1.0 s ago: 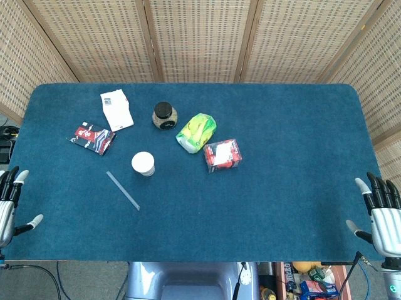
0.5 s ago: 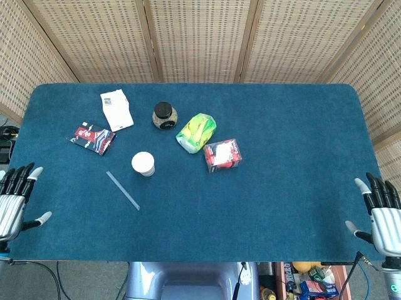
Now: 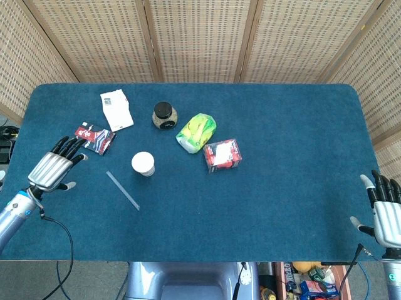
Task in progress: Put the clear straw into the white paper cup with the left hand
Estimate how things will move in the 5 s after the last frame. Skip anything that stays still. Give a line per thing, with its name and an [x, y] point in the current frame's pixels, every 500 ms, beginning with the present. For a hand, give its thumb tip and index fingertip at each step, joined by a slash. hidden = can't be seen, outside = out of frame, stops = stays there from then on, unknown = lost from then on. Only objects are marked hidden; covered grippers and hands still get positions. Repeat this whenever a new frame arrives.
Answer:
clear straw: [123, 191] [123, 191] [123, 191] [123, 191] [122, 188] [112, 180] [97, 158] [116, 139] [130, 142] [135, 148] [140, 151]
left hand: [75, 184]/[86, 157] [100, 179]/[108, 167] [107, 179]/[112, 172] [110, 179]/[114, 174] [107, 176]/[110, 173] [96, 166]/[98, 163] [79, 142]/[82, 139] [105, 126]/[109, 123] [122, 130]/[125, 127] [129, 134]/[133, 131] [135, 136]/[139, 133]
right hand: [352, 218]/[362, 176] [357, 216]/[368, 174] [357, 216]/[368, 174] [358, 216]/[370, 174] [357, 216]/[369, 175] [356, 217]/[367, 175] [354, 217]/[366, 175] [356, 217]/[368, 175] stops

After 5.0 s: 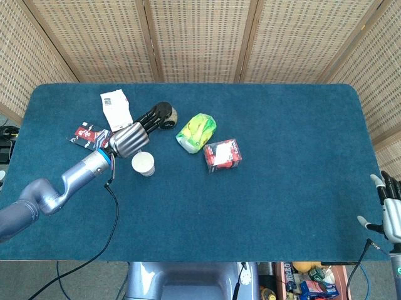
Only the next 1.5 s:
left hand: [135, 136]/[139, 133] [139, 137]/[159, 127] [128, 143]/[150, 118] [70, 197]/[67, 151]

